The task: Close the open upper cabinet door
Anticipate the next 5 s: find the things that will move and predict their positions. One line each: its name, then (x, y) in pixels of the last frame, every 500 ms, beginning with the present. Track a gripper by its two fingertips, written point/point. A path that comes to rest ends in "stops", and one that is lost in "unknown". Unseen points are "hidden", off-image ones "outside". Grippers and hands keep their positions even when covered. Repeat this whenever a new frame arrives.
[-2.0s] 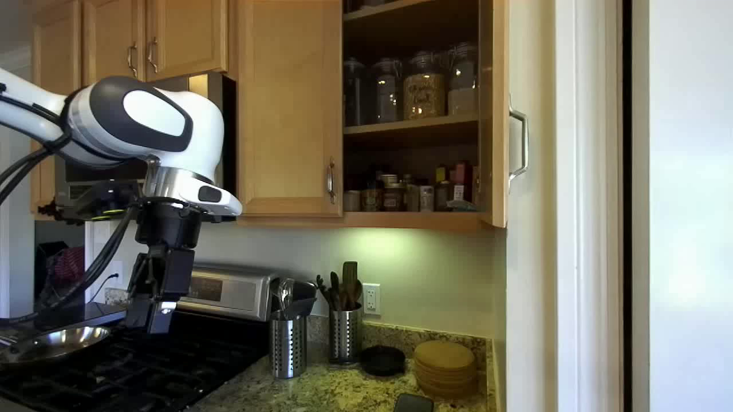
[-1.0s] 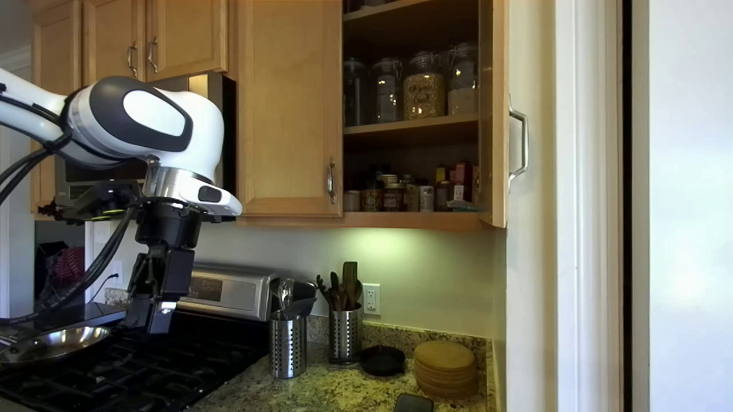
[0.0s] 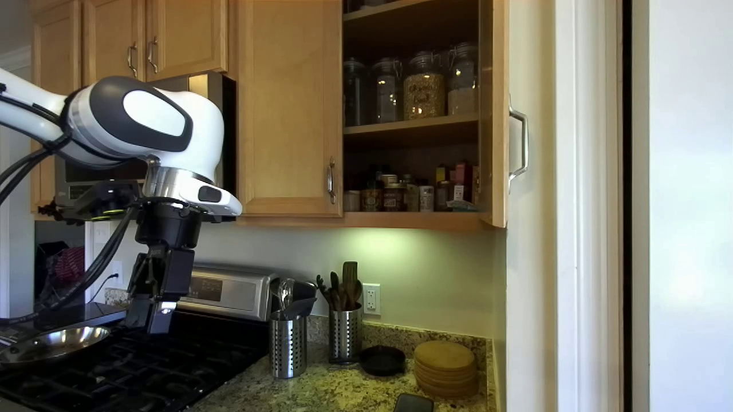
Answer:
gripper: (158, 332)/(136, 326) (159, 331)/(138, 325) (203, 305)/(192, 299) (265, 267)/(262, 263) (296, 245)/(289, 246) (299, 244)/(292, 244) (355, 223)/(334, 228) (412, 188)/(379, 204) (413, 188)/(381, 204) (478, 173)/(432, 192) (514, 173)/(459, 186)

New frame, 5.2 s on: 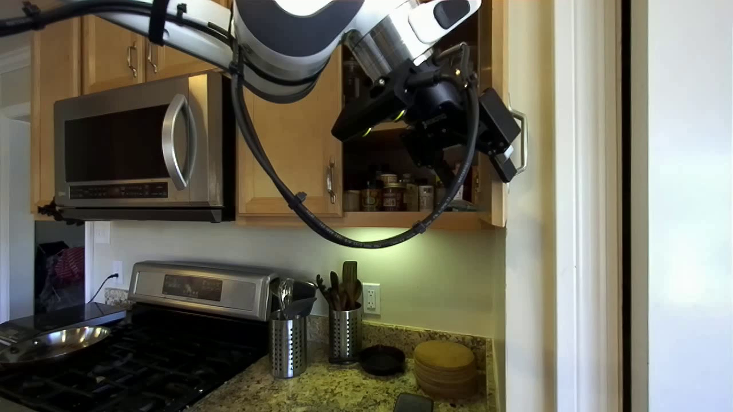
wooden cabinet door with metal handle: (495, 114) (463, 113) (431, 111) (424, 111) (430, 111) (432, 111) (430, 111) (423, 110) (416, 110) (409, 110) (408, 110)
gripper: (510, 178)/(456, 186) (466, 171)/(415, 176) (374, 169)/(329, 170) (327, 181)/(281, 176) (352, 195)/(299, 193) (408, 196)/(359, 198) (434, 213)/(415, 213) (405, 216)/(402, 216) (369, 199)/(366, 198) (325, 189)/(323, 188) (333, 197)/(330, 195)

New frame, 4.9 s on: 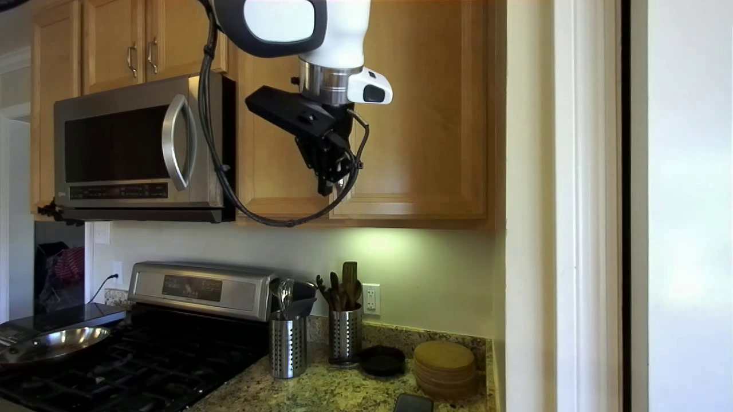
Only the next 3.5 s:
gripper: (328, 196)/(326, 194) (361, 194)/(359, 193) (365, 195)/(363, 194) (355, 195)/(353, 194) (353, 199)/(351, 198) (358, 200)/(356, 200) (374, 209)/(356, 208) (377, 216)/(334, 222)

